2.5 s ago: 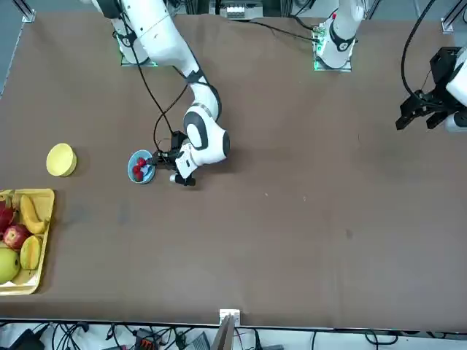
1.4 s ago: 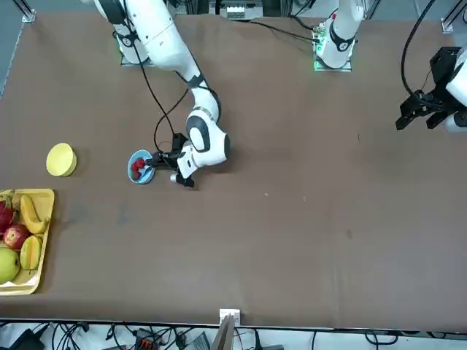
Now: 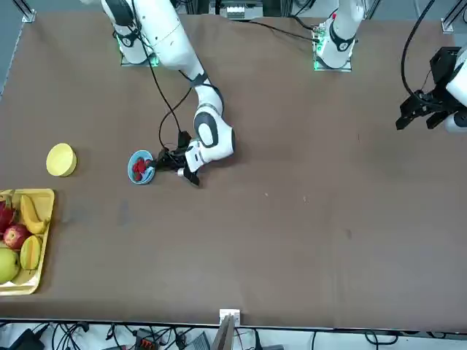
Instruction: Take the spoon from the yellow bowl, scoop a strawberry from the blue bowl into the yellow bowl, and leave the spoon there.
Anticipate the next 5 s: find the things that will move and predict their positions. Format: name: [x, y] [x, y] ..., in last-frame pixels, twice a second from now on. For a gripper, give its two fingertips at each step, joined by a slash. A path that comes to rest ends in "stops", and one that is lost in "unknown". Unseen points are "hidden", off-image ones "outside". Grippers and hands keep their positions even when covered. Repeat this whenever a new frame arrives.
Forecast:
light blue spoon: [148, 170] [148, 170] [147, 169] [146, 168] [146, 167] [146, 166] [146, 166] [145, 165] [145, 165] [143, 164] [140, 163]
red strawberry: [138, 176] [137, 176] [136, 175] [135, 174] [134, 173] [135, 172] [135, 172] [135, 171] [134, 171] [132, 170] [129, 168]
left gripper: [150, 163]/[151, 166] [148, 162]/[150, 164] [148, 160]/[149, 163] [147, 158]/[149, 162] [148, 158]/[149, 161] [149, 157]/[151, 161] [150, 156]/[151, 160] [150, 156]/[152, 160] [150, 155]/[152, 160] stops

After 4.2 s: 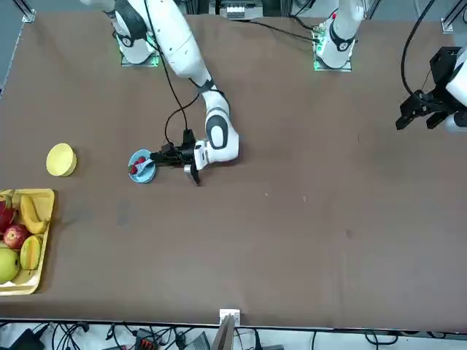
light blue spoon: [144, 165] [142, 164] [138, 163] [131, 163] [114, 162] [96, 161] [77, 160] [67, 160] stops
red strawberry: [133, 170] [131, 169] [127, 167] [120, 166] [103, 164] [87, 162] [68, 161] [59, 161] [54, 160] [55, 161] [57, 164]
left gripper: [150, 155]/[151, 159] [149, 154]/[150, 158] [146, 152]/[147, 157] [139, 152]/[140, 157] [122, 153]/[123, 158] [103, 153]/[105, 158] [82, 153]/[83, 157] [71, 154]/[72, 158] [65, 156]/[65, 160] [63, 158]/[64, 162] [62, 161]/[63, 164]

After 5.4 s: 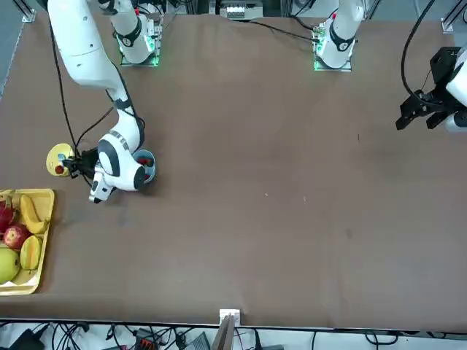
red strawberry: [59, 169] [58, 162] [59, 157] [58, 158] [58, 158] [58, 158] [58, 158] [58, 158] [58, 158] [58, 158] hidden
left gripper: [62, 161]/[63, 165] [61, 160]/[63, 163] [61, 152]/[64, 152] [62, 155]/[65, 154] [67, 160]/[70, 159] [68, 163]/[72, 161] [66, 166]/[69, 162] [67, 170]/[65, 161] [70, 174]/[71, 166] [66, 179]/[69, 171] [66, 176]/[68, 167]

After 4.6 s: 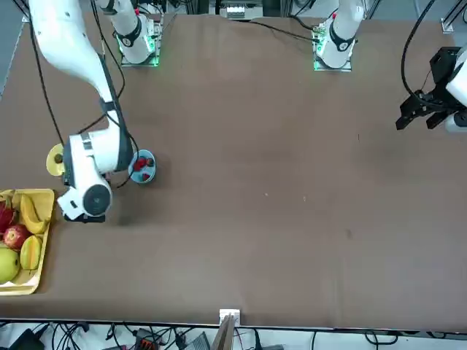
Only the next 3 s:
left gripper: [64, 181]/[67, 172] [66, 174]/[68, 165] [68, 167]/[68, 158] [62, 156]/[67, 148] [49, 140]/[64, 136] [35, 125]/[61, 125] [28, 117]/[59, 119]

